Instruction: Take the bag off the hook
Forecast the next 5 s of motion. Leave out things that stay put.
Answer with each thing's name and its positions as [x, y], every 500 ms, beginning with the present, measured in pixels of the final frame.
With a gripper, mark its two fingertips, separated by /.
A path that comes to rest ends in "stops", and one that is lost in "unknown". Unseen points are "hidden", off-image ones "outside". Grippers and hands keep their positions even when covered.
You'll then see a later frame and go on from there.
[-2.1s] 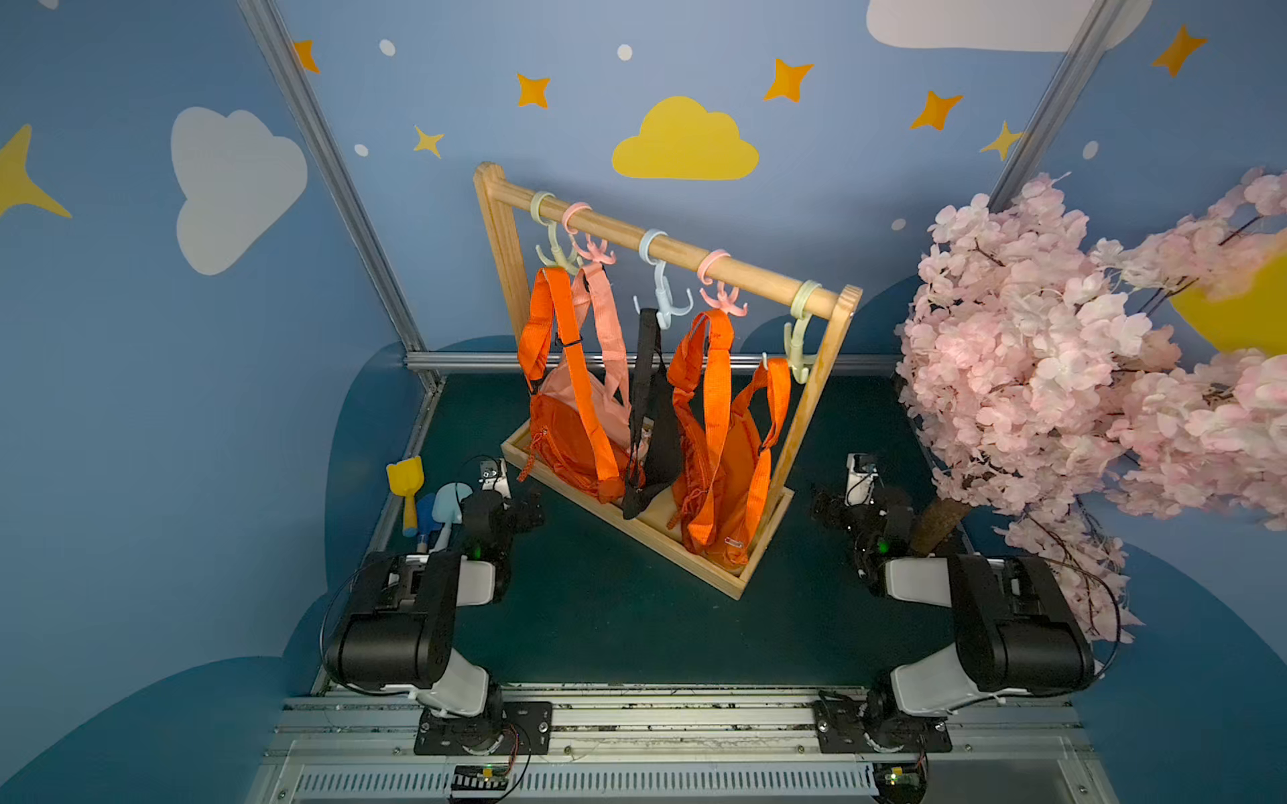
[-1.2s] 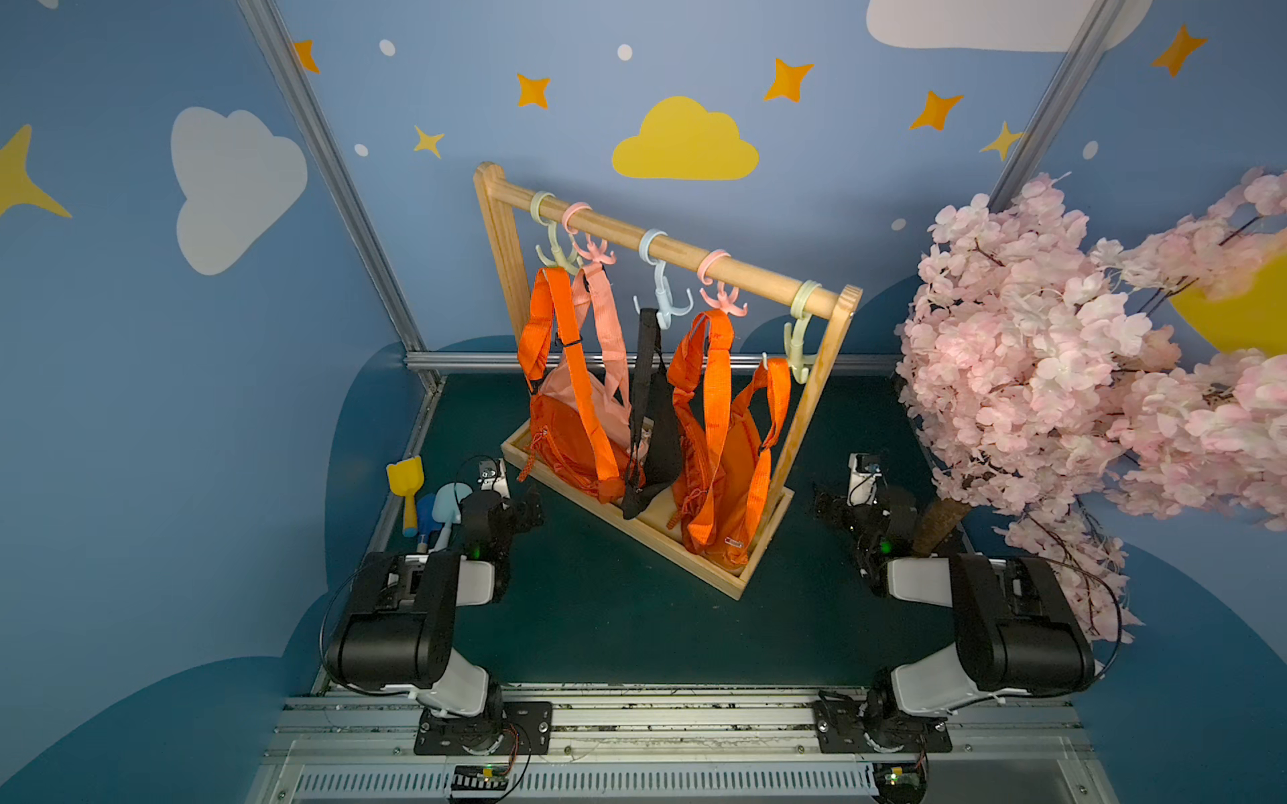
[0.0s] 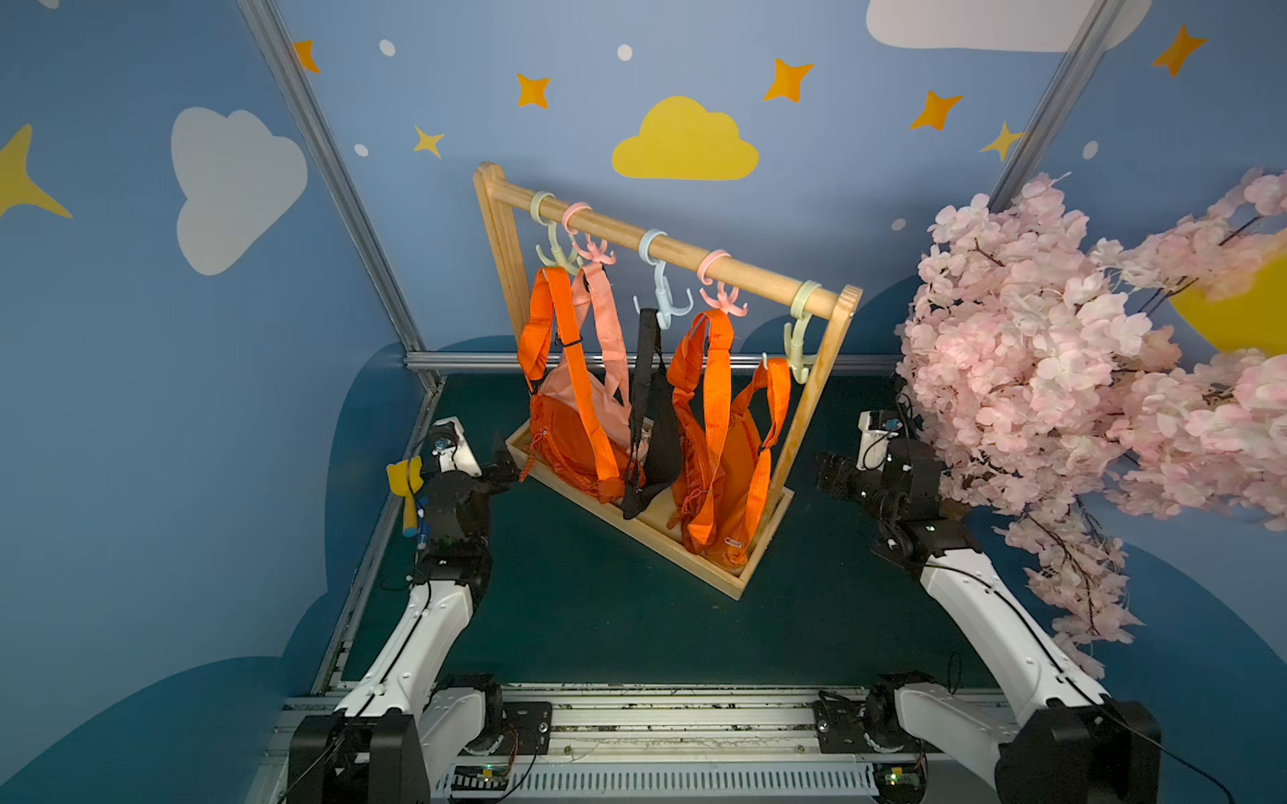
wooden rack with hooks: [660, 398] [660, 398] [660, 398] [661, 396] [664, 385] [666, 367] [675, 350] stops
orange waist bag: [567, 408] [567, 408] [567, 408] [568, 408] [575, 409] [588, 412] [605, 407] stops
black crescent bag: [651, 428] [651, 428] [651, 428] [654, 427] [663, 421] [674, 409] [683, 396] stops
orange sling bag: [704, 446] [704, 446] [704, 446] [705, 444] [710, 433] [719, 415] [732, 396] [736, 387] stops
orange sling bag: [744, 474] [744, 474] [744, 474] [746, 471] [753, 455] [765, 426] [773, 398] [776, 387] stops
robot's left gripper: [449, 443]/[498, 432] [452, 353]/[487, 343] [485, 334]/[511, 326] [505, 322]/[523, 315] [512, 332]/[529, 326] [515, 337]/[533, 333] [523, 346]/[541, 341] [522, 349]/[541, 341] [487, 348]/[513, 338] [482, 338]/[513, 334] [509, 342]/[539, 347]
robot's right gripper: [814, 454]/[847, 458] [794, 501]/[823, 502] [770, 520]/[803, 515] [761, 501]/[791, 501] [775, 480]/[792, 482] [787, 442]/[801, 445] [801, 403]/[813, 406] [808, 386]/[819, 391] [839, 381]/[855, 390] [841, 389]/[855, 398] [796, 397]/[809, 399]

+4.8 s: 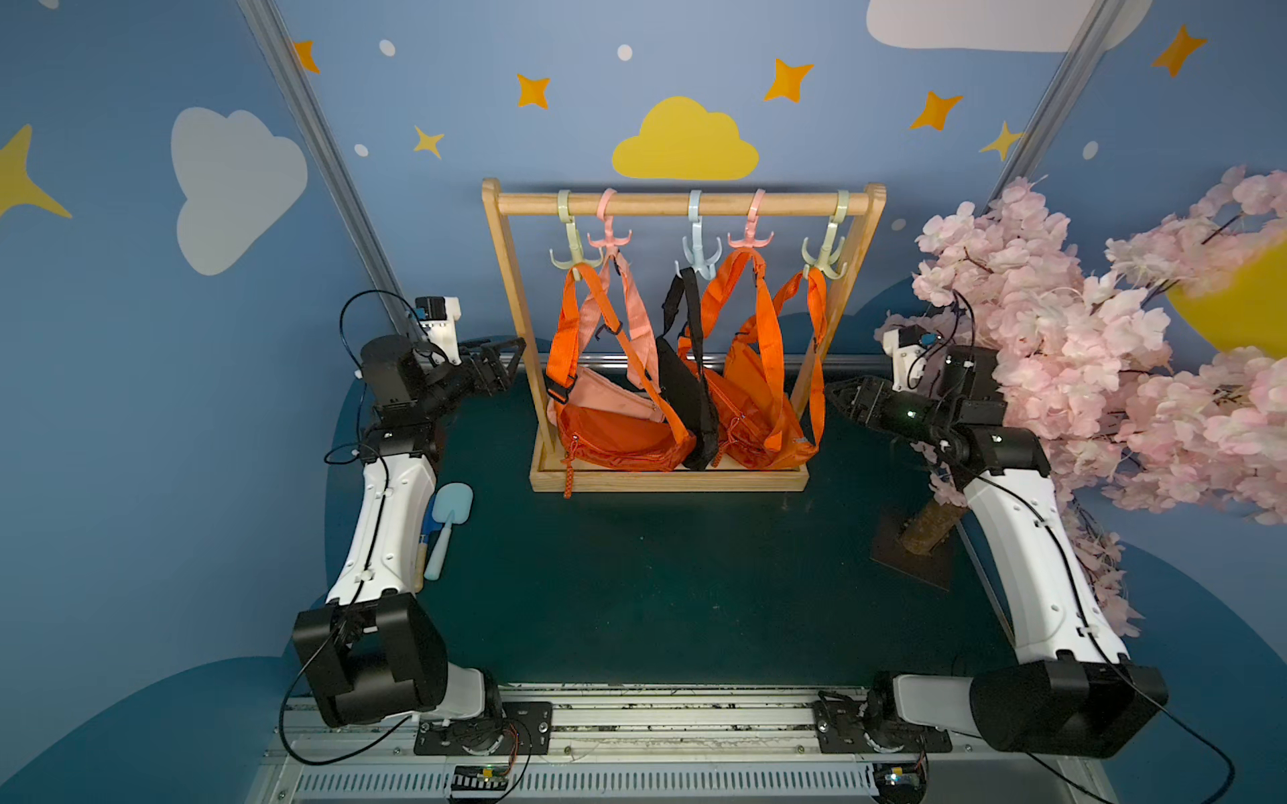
orange waist bag: [613, 404] [613, 404] [613, 404] [613, 404] [613, 404] [613, 404] [613, 400] [611, 388] [607, 387] [603, 425] [577, 484]
robot's left gripper: [493, 342]/[523, 342] [526, 340]/[554, 352] [538, 317]/[563, 330] [541, 321]/[564, 331] [549, 316]/[571, 324] [562, 309]/[575, 313] [567, 307]/[568, 307] [564, 298]/[565, 298] [560, 293]/[560, 294] [549, 328]/[549, 328] [512, 397]/[512, 397]
robot's right gripper: [826, 388]/[839, 394] [762, 403]/[773, 399] [681, 383]/[691, 371] [623, 370]/[637, 356] [628, 358]/[631, 356] [632, 352]/[632, 352] [637, 348]/[637, 348] [637, 335]/[637, 335] [647, 325]/[647, 325] [650, 365]/[650, 364] [606, 436]/[606, 436]

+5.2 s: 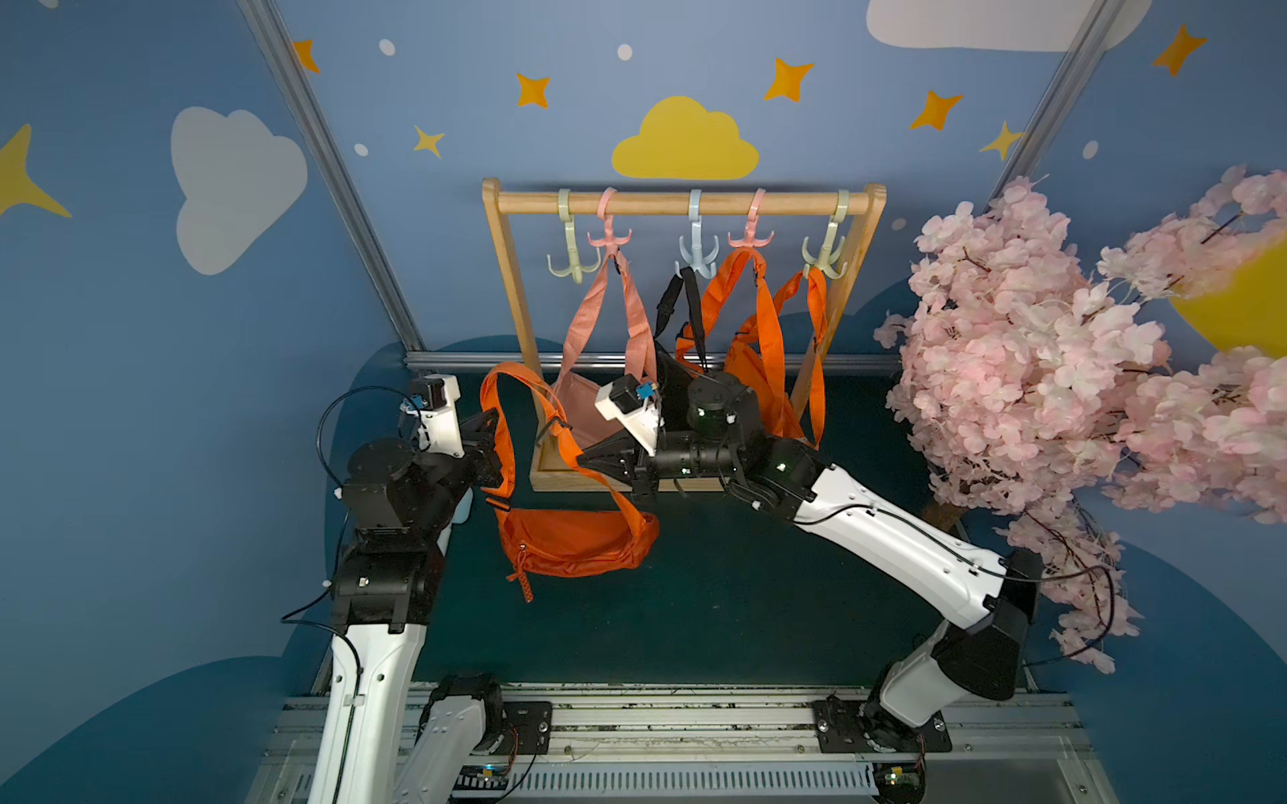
orange waist bag: [565, 507] [511, 521] [516, 549] [519, 562] stops
robot's left gripper: [493, 413]/[494, 413] [440, 428]/[440, 428] [447, 467]/[451, 466] [412, 473]/[471, 458] [415, 464]/[475, 452] [460, 413]/[512, 413] [502, 378]/[547, 389] [528, 351]/[569, 366] [556, 322]/[592, 339] [565, 300]/[598, 317] [570, 299]/[597, 312]
robot's right gripper: [577, 462]/[577, 462] [524, 483]/[524, 483] [527, 531]/[527, 531] [534, 549]/[545, 533] [553, 513]/[564, 494] [604, 434]/[613, 417] [620, 407]/[631, 389] [632, 366]/[649, 346] [635, 339]/[655, 322] [627, 327]/[648, 312] [626, 320]/[643, 311]

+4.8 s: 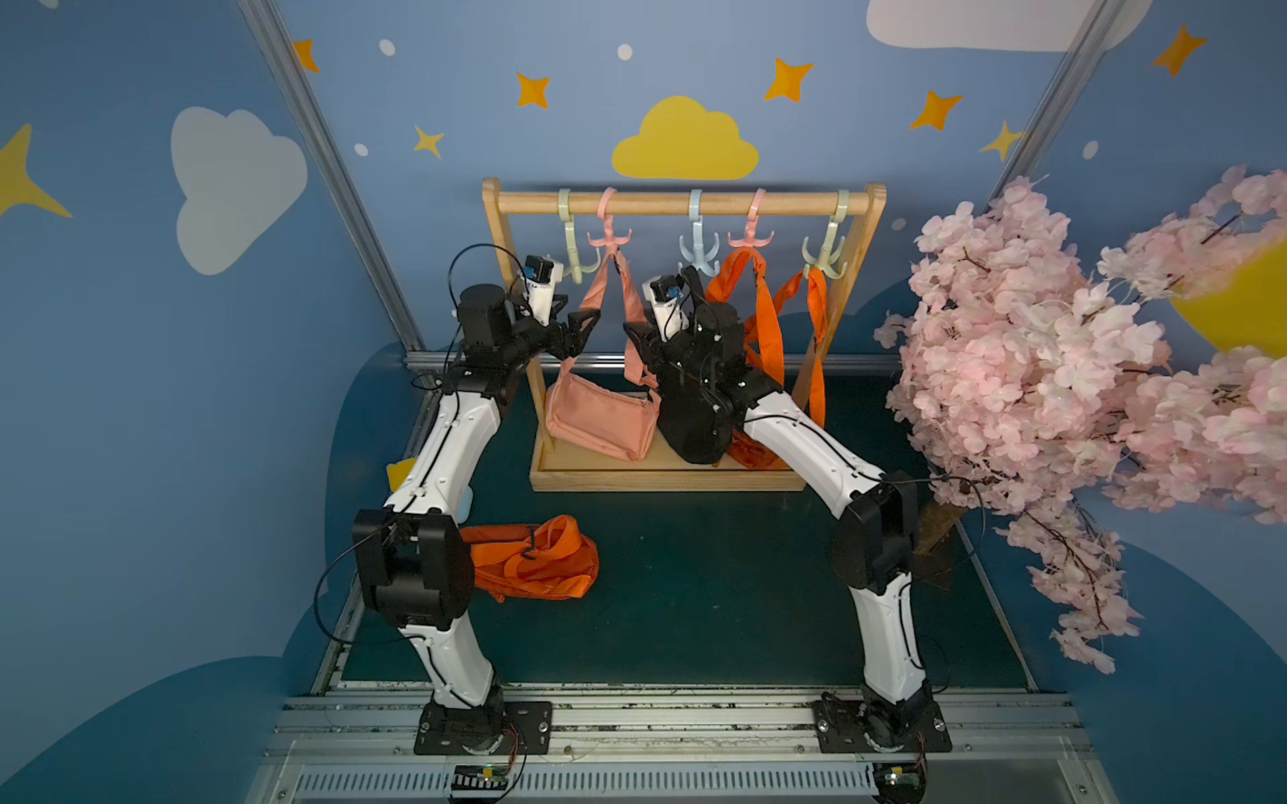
pink shoulder bag: [605, 388] [605, 388] [609, 388] [611, 384] [616, 384] [619, 387] [625, 392] [626, 394] [620, 423] [613, 470] [633, 507]
robot's left gripper: [568, 298]/[597, 313] [572, 295]/[595, 307] [579, 296]/[591, 302] [586, 296]/[586, 297] [585, 293]/[585, 293] [589, 291]/[589, 292] [585, 300]/[586, 300] [580, 297]/[580, 297] [573, 318]/[573, 318] [562, 366]/[562, 366] [574, 431]/[574, 431]
robot's right gripper: [626, 323]/[644, 313] [621, 317]/[644, 305] [631, 315]/[632, 315] [634, 314]/[634, 313] [646, 305]/[647, 305] [647, 308]/[647, 308] [659, 307]/[659, 306] [663, 309]/[663, 309] [661, 328]/[661, 327] [649, 382]/[649, 382] [681, 419]/[681, 419]

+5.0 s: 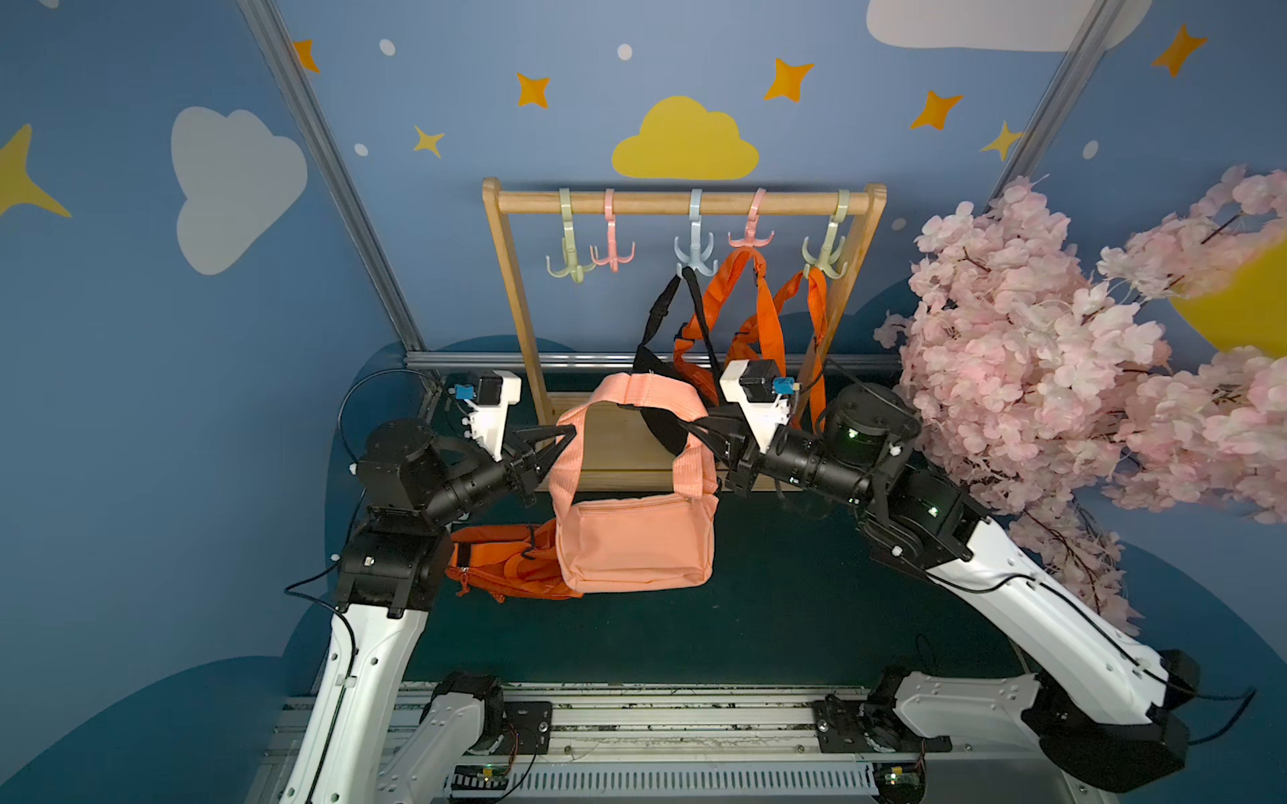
pink shoulder bag: [633, 507] [637, 533] [643, 556] [646, 568] [647, 577] [650, 587] stops
robot's left gripper: [574, 431]/[574, 431] [592, 463]/[593, 463] [586, 473]/[588, 473] [574, 474]/[574, 474] [550, 472]/[589, 471] [534, 472]/[579, 471] [538, 462]/[582, 465] [562, 405]/[602, 414] [592, 381]/[626, 391] [617, 358]/[645, 368] [634, 334]/[659, 343]
robot's right gripper: [681, 419]/[681, 419] [685, 443]/[685, 443] [670, 466]/[671, 466] [661, 481]/[661, 481] [655, 494]/[666, 478] [648, 524]/[657, 498] [638, 513]/[648, 488] [648, 448]/[663, 426] [698, 405]/[707, 397] [729, 390]/[733, 387] [717, 383]/[735, 371]

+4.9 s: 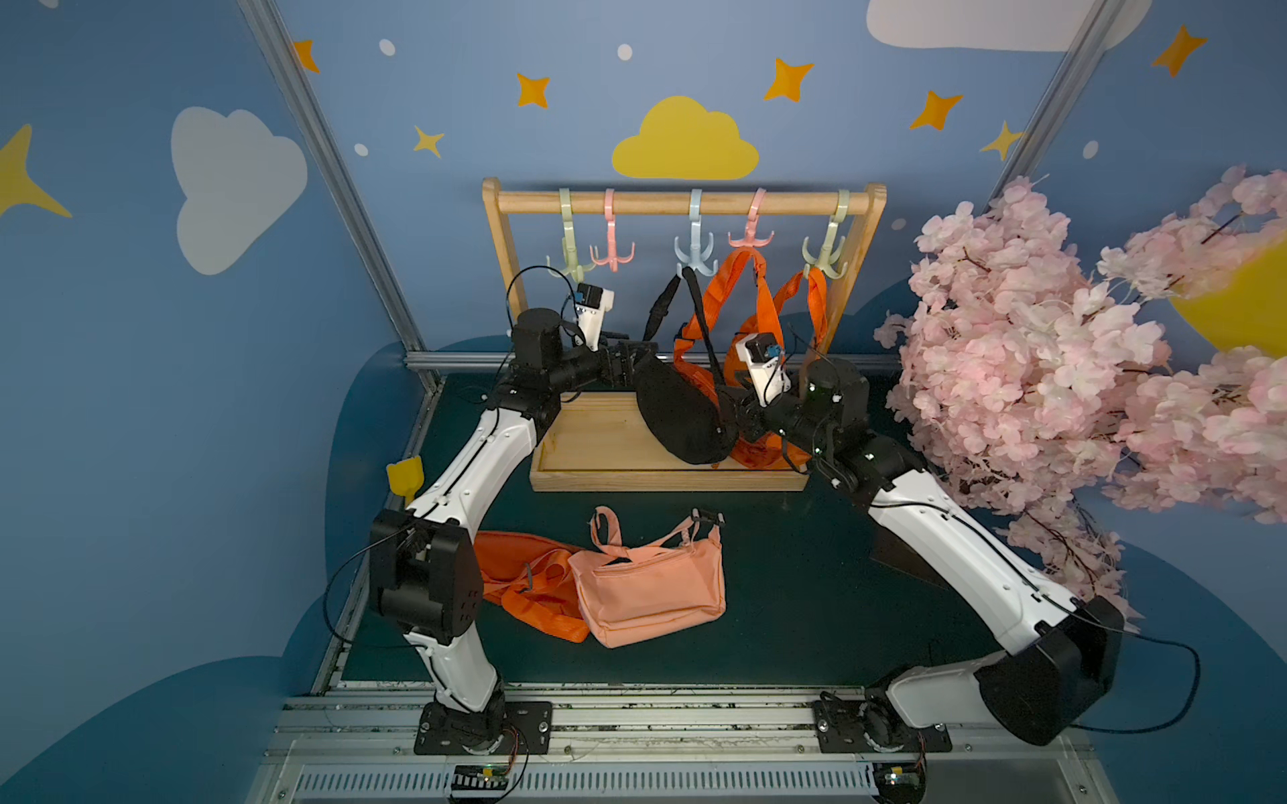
robot's left gripper: [630, 338]/[656, 347] [646, 312]/[669, 322] [661, 296]/[679, 305] [669, 303]/[679, 308] [673, 309]/[675, 310] [673, 308]/[673, 308] stops
robot's right gripper: [718, 387]/[735, 375] [713, 373]/[732, 361] [708, 373]/[723, 365] [714, 363]/[723, 358] [712, 361]/[713, 361] [712, 357]/[712, 357] [716, 356]/[716, 356] [726, 335]/[726, 335] [730, 338]/[730, 338] [738, 336]/[738, 336] [744, 341]/[744, 341]

